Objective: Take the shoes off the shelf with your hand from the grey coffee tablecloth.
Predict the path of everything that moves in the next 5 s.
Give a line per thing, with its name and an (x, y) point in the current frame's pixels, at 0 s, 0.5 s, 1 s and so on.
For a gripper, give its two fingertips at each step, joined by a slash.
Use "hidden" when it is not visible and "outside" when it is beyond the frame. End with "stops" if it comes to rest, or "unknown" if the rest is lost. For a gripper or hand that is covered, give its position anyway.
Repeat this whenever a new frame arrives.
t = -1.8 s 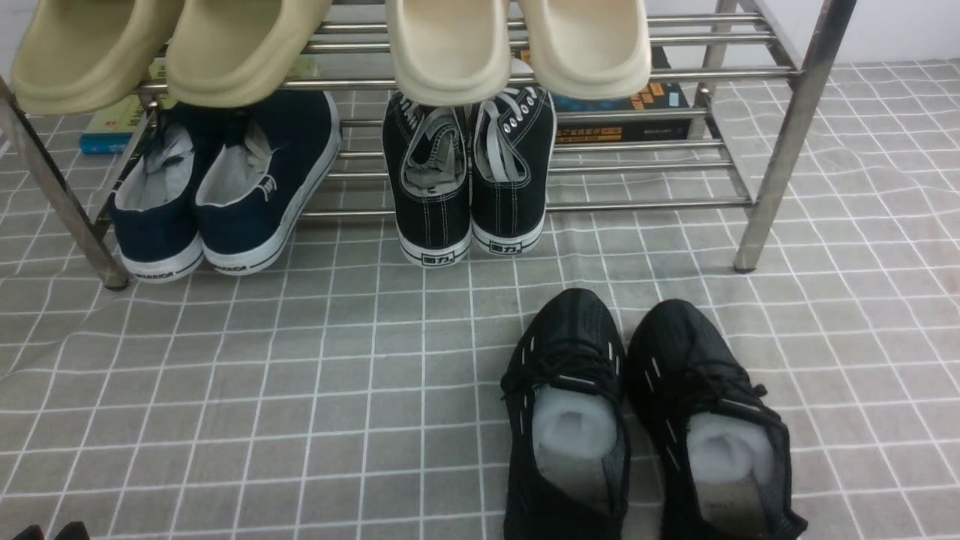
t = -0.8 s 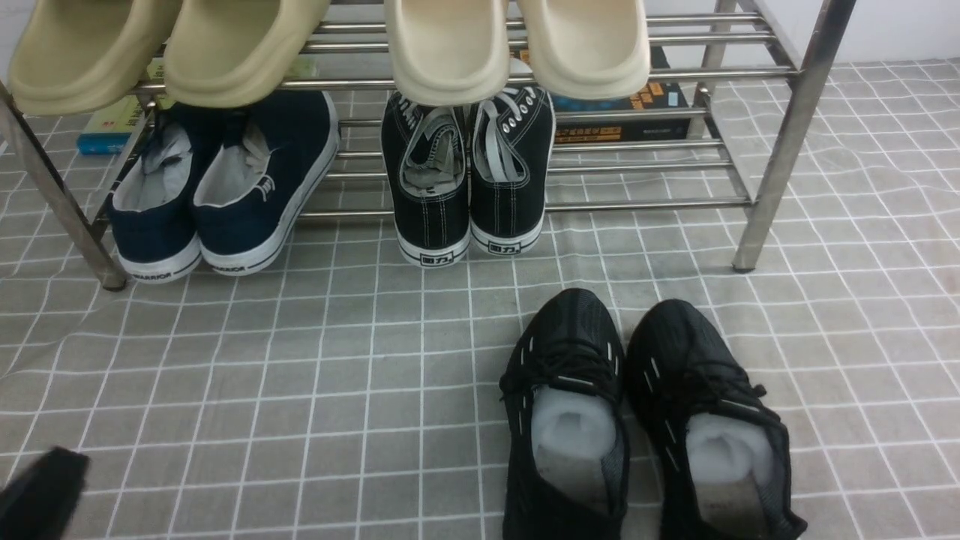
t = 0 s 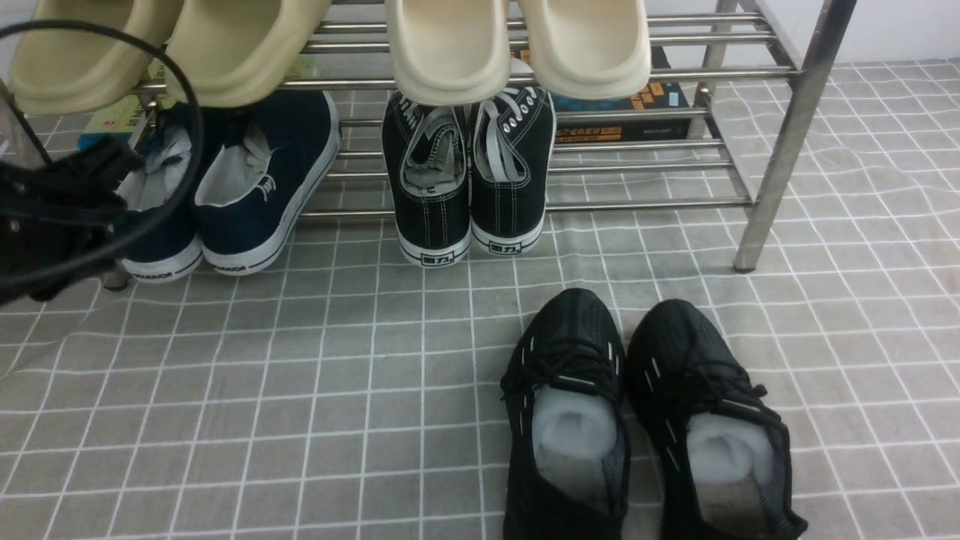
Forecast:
navy slip-on shoe: (170, 187) (170, 187) (171, 192) (168, 192) (151, 262) (134, 332) (139, 400) stops
robot's left gripper: (105, 253)/(115, 244) (92, 208)/(119, 156) (132, 260)/(156, 211) (126, 269)/(142, 234) (11, 294)/(19, 284) (46, 443)/(52, 435) (36, 505)/(44, 497) outside/(60, 433) (152, 251)/(192, 193) (219, 263)/(242, 212) (250, 262)/(253, 259)

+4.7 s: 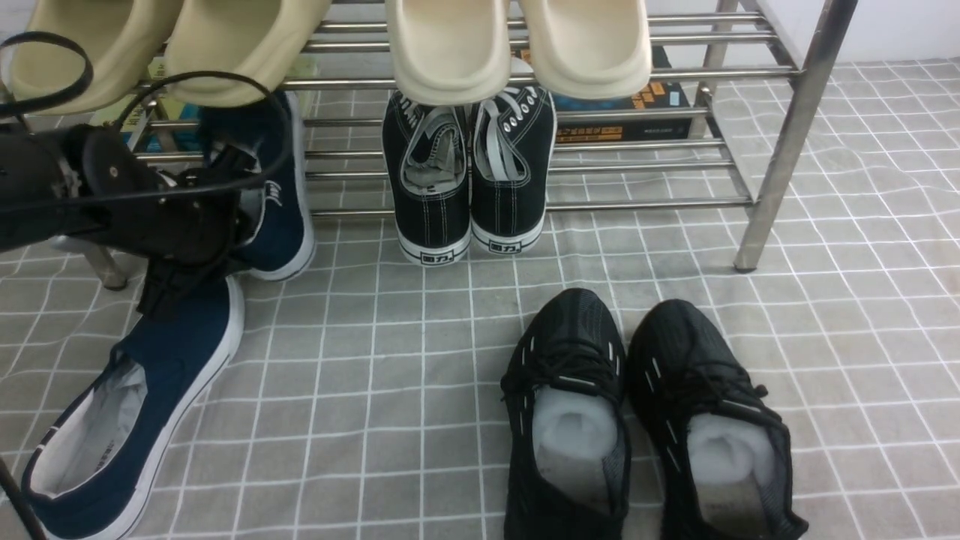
navy slip-on shoe: (259, 180) (280, 214) (298, 306) (283, 368) (279, 407) stops
robot's left gripper: (245, 258)/(251, 246) (230, 303)/(234, 299) (234, 381)/(240, 379) (193, 465)/(198, 462) (193, 497)/(199, 494) (144, 487)/(189, 466) (2, 436)/(11, 435) (94, 397)/(95, 397) (93, 420)/(96, 420) outside outside

